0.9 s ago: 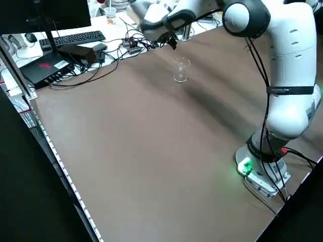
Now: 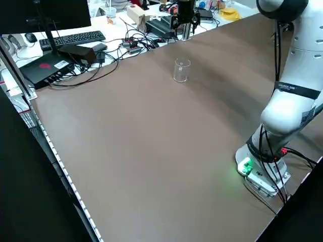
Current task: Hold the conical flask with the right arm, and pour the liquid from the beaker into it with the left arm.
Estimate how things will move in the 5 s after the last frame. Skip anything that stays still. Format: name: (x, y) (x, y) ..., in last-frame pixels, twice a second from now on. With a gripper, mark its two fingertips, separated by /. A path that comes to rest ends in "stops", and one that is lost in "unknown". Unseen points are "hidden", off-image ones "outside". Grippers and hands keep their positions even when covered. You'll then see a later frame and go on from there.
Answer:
left gripper: (175, 33)/(194, 33) (183, 26)/(201, 24) (190, 18)/(208, 16) (196, 12)/(212, 9) (194, 12)/(210, 10) (192, 12)/(208, 10) stops
right gripper: (278, 28)/(282, 31) (278, 28)/(282, 31) (278, 29)/(283, 32) (279, 29)/(283, 32) (278, 29)/(283, 32) (278, 29)/(284, 32) (277, 28)/(286, 32) (277, 25)/(288, 30) (279, 21)/(291, 26) (281, 18)/(293, 23) outside

